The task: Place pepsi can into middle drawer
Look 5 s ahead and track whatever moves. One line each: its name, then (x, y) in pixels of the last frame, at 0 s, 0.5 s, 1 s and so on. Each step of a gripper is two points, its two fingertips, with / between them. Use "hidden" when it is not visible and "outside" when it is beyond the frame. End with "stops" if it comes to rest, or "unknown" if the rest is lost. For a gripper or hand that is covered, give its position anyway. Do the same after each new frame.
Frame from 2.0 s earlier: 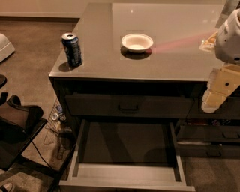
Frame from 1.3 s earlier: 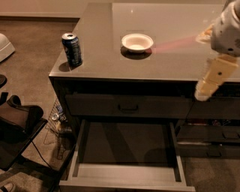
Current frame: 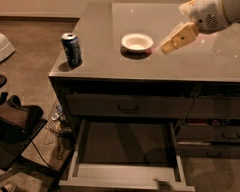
robot gripper: (158, 51)/(180, 8) (145, 56)/(168, 19) (128, 55)/(152, 23) (111, 51)/(134, 23) (96, 50)/(119, 24) (88, 50)/(111, 25) (79, 50)/(102, 25) (68, 52)/(90, 29) (61, 50)/(80, 31) (57, 46)/(70, 32) (52, 42)/(61, 33)

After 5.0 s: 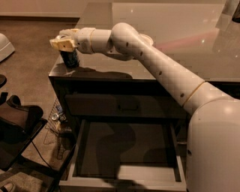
blue pepsi can: (68, 51) (76, 53) (85, 56) (95, 69) (107, 106) (111, 116) (107, 123) (108, 134) (109, 140) (109, 141) (109, 144)
robot gripper: (52, 42)/(61, 33) (59, 44)/(69, 34) (67, 45)/(77, 35) (77, 59)/(88, 48) (92, 97)/(104, 86) (98, 109)/(109, 98) (94, 117)/(105, 106) (97, 129)/(106, 119) (99, 136)/(107, 125) (100, 139)/(105, 128) (101, 144)/(106, 132)

